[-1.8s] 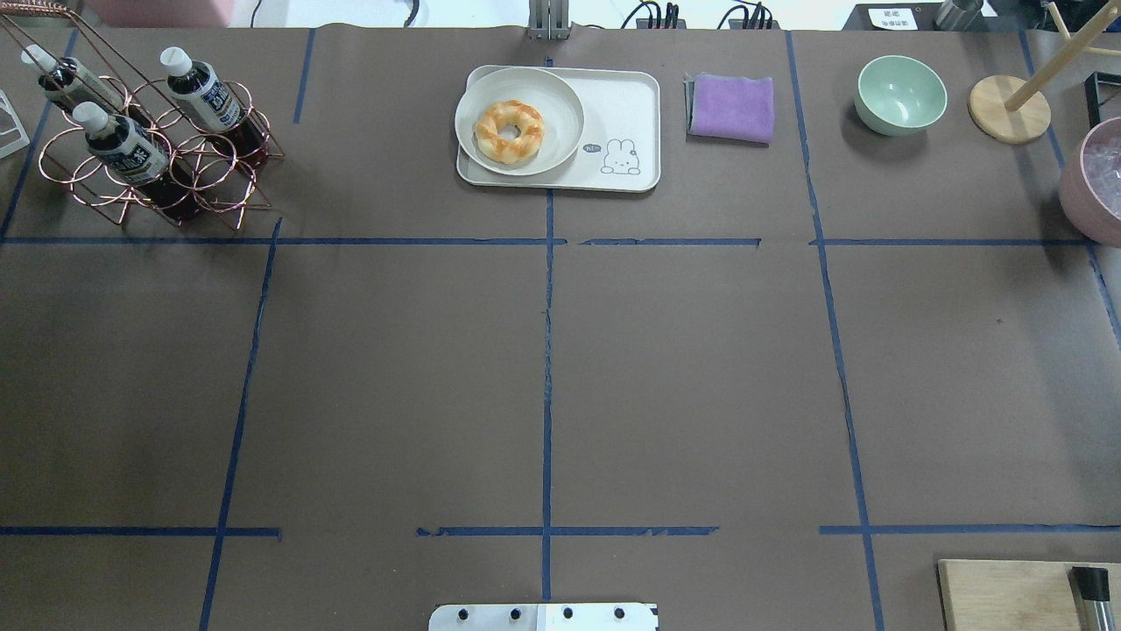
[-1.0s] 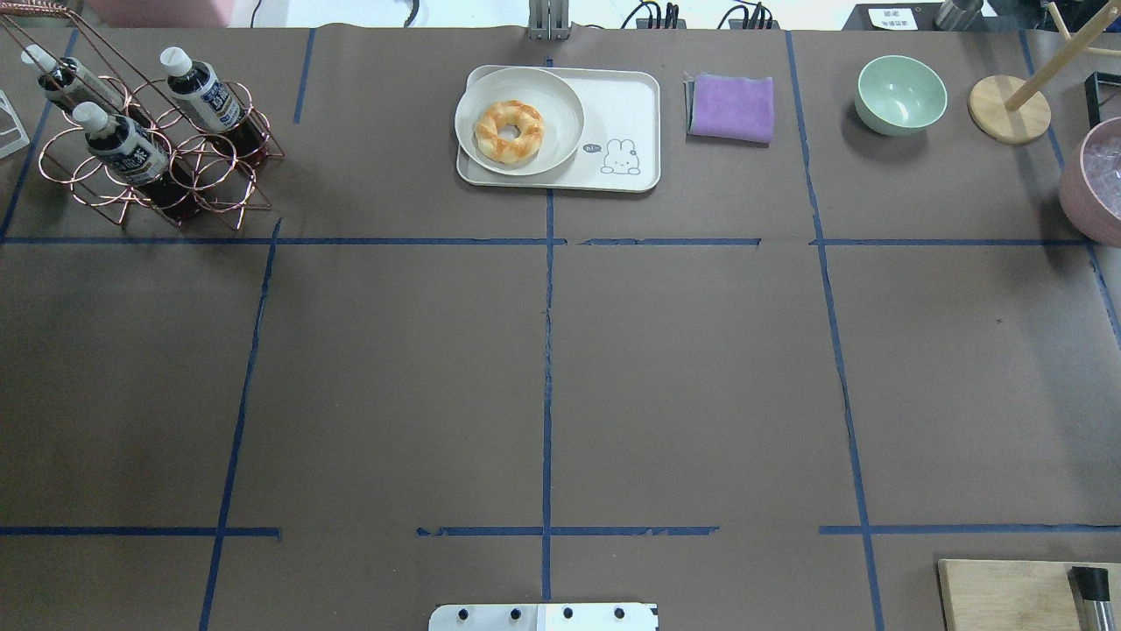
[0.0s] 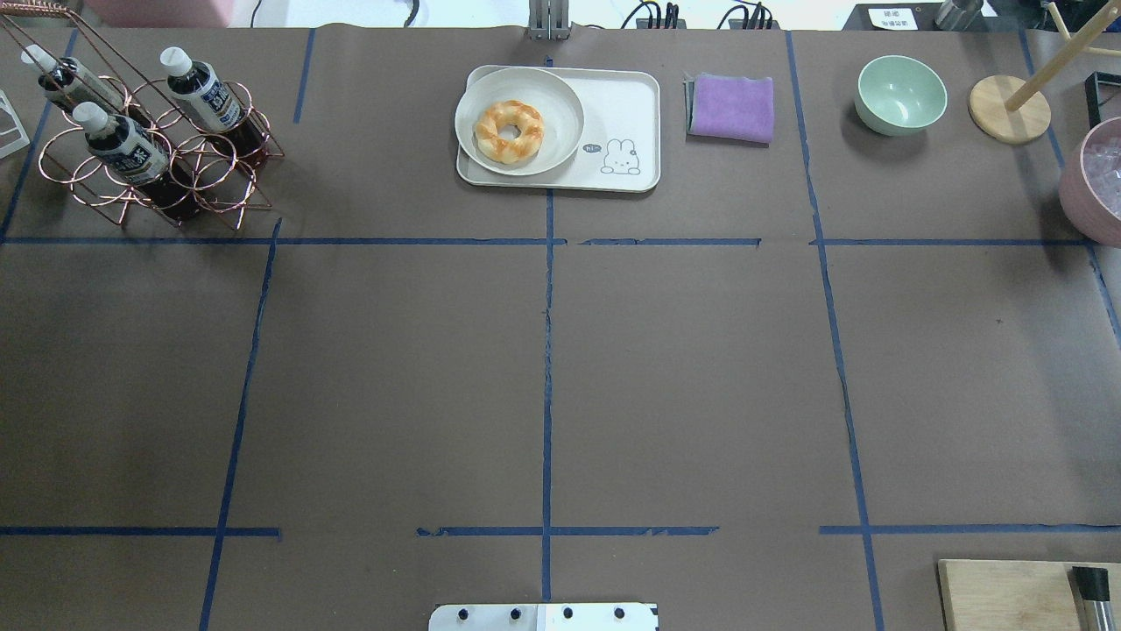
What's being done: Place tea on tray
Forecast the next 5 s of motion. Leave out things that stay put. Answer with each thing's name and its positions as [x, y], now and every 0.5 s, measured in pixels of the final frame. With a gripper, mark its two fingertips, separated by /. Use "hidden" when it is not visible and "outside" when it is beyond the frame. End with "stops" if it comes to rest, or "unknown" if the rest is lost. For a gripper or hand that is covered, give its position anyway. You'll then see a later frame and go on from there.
robot's left gripper: outside outside outside outside outside outside/[56, 117] [45, 109]/[122, 117] [55, 111]/[128, 120] [62, 116]/[122, 123] [71, 116]/[123, 122] [73, 117]/[123, 123]

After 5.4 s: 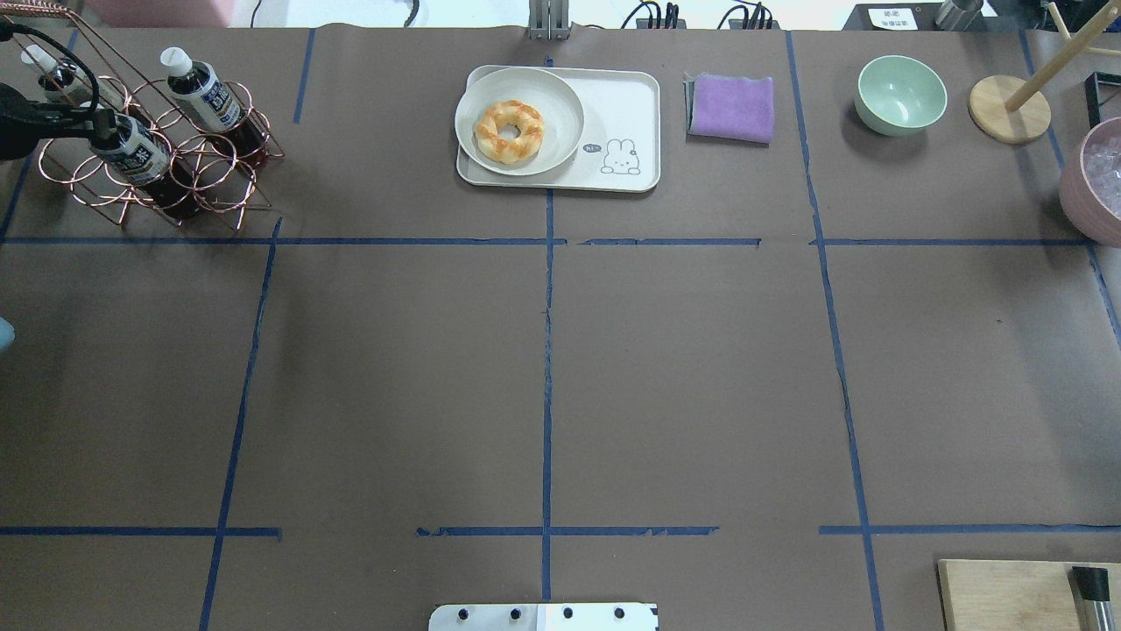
dark tea bottle with white cap: [140, 163] [128, 150] [99, 121] [76, 105] [108, 116] [242, 172] [407, 241] [518, 294] [548, 308] stops
robot's left gripper: [85, 117]/[117, 120] [77, 104]/[103, 107] [28, 70]/[54, 71] outside/[5, 31] outside/[28, 29] [225, 111]/[258, 112] [404, 205]/[434, 206] [483, 253]/[513, 255] [524, 267]/[552, 269] [524, 268]/[554, 270] [501, 266]/[572, 272]

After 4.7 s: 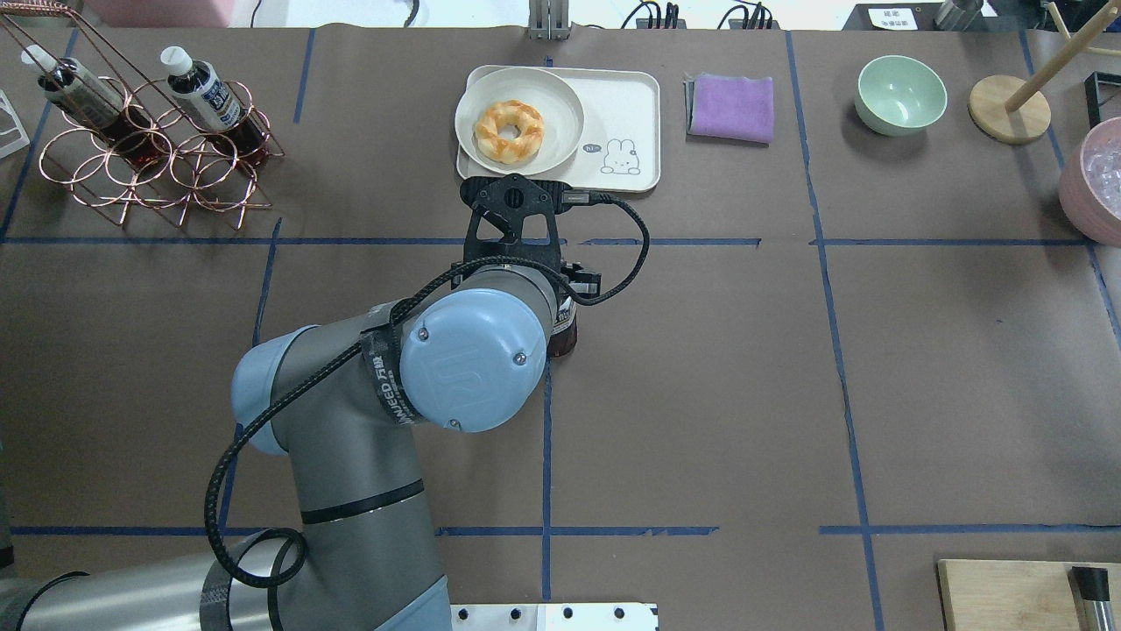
robot's left gripper: [520, 268]/[555, 271] [498, 262]/[579, 268] [440, 240]/[527, 244] [287, 224]/[373, 229] [174, 238]/[261, 248] [39, 266]/[131, 287] outside/[92, 309] outside/[77, 316] outside/[57, 309] stops
robot's right gripper: outside outside outside [1084, 154]/outside [872, 130]/[951, 131] [712, 181]/[792, 188] [593, 224]/[678, 231] [520, 243]/[602, 253] [520, 260]/[597, 267] [540, 268]/[587, 272] [544, 271]/[580, 274]

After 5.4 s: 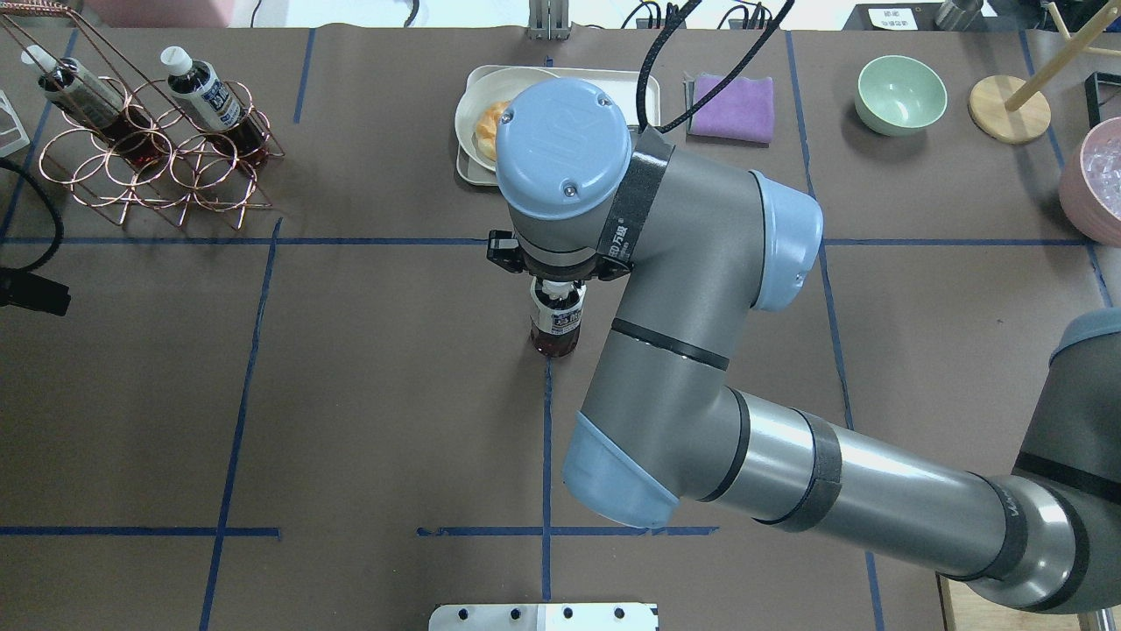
dark tea bottle with white cap: [555, 310] [557, 310] [561, 289] [597, 207] [644, 109] [651, 94] [641, 86] [632, 82] stops
robot's left gripper: outside/[61, 304] outside/[62, 302] outside/[63, 302] outside/[56, 297] outside/[38, 291] outside/[15, 280] outside/[11, 278] stops
robot's right gripper: [542, 276]/[580, 279] [544, 279]/[578, 282] [547, 265]/[576, 268] [598, 165]/[629, 168] [643, 67]/[671, 69] [652, 52]/[678, 54] [631, 38]/[656, 40] [629, 43]/[654, 45] [628, 50]/[653, 52] [633, 53]/[658, 54] [620, 49]/[675, 53]

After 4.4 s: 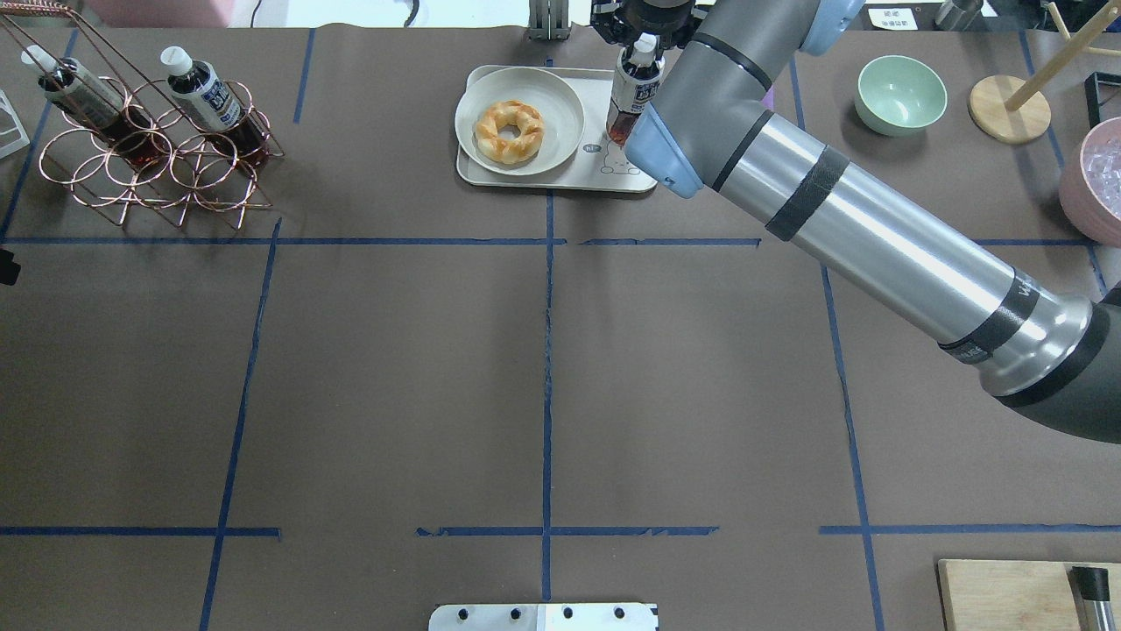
robot's left gripper: outside/[10, 274] outside/[11, 271] outside/[8, 270] outside outside outside outside outside outside stops
robot's right gripper: [632, 52]/[657, 54] [625, 51]/[668, 54] [620, 38]/[690, 46] [756, 84]/[836, 82] [995, 171]/[1074, 155] outside outside outside outside stops

